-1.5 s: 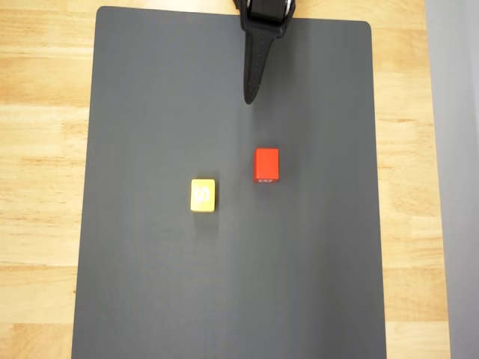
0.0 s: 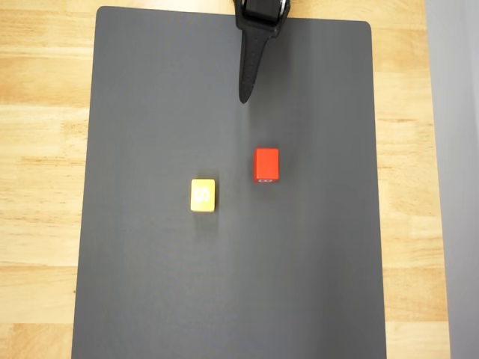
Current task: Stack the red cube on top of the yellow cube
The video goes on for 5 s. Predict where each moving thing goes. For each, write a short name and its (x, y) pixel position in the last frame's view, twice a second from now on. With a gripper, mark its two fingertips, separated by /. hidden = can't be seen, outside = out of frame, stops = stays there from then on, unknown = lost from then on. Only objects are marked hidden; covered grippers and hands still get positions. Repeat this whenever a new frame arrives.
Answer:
black robot gripper: (244, 102)/(243, 101) (244, 102)/(243, 101) (244, 102)/(243, 101) (248, 108)/(246, 101) (251, 109)/(248, 100) (255, 99)/(251, 89) (261, 109)/(256, 87) (258, 130)/(255, 96) (250, 158)/(251, 112) (252, 177)/(254, 126) (267, 183)/(266, 137)

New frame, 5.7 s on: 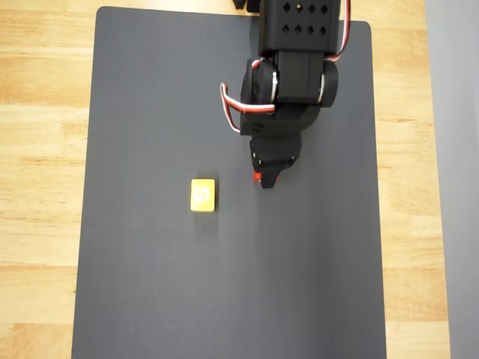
red cube: (266, 165) hidden hidden hidden hidden (266, 143) (255, 144) (238, 147) (208, 156) (186, 170) (198, 184)
black robot gripper: (267, 187)/(266, 150) (264, 184)/(264, 151) (261, 180)/(263, 152) (263, 178)/(264, 149) (265, 176)/(266, 145) (259, 168)/(261, 132) (242, 168)/(248, 130) (222, 171)/(230, 132) (189, 180)/(201, 140) (164, 197)/(181, 155) (181, 213)/(193, 169)

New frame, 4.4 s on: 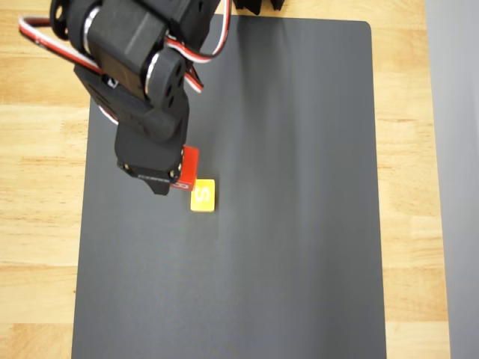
red cube: (183, 168) (196, 182) (202, 191) (202, 192) (201, 194) stops
black robot gripper: (161, 194)/(178, 153) (177, 210)/(190, 167) (186, 220)/(197, 176) (185, 222)/(196, 177) (185, 225)/(196, 179) (185, 228)/(196, 180) (185, 230)/(196, 180) (184, 232)/(195, 179) (192, 230)/(201, 174) (213, 204)/(218, 148) (228, 164)/(232, 115)

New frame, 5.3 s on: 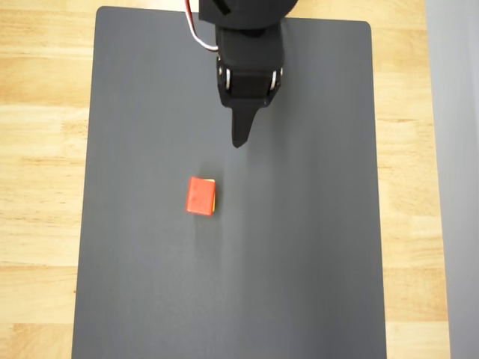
black robot gripper: (237, 147)/(239, 105) (251, 126)/(248, 95) (254, 110)/(251, 91) (251, 94)/(251, 91) (263, 86)/(262, 84) (251, 88)/(250, 87) (252, 99)/(252, 97) (253, 104)/(252, 102) (259, 105)/(258, 103) (265, 106)/(263, 104) (266, 106)/(263, 104)

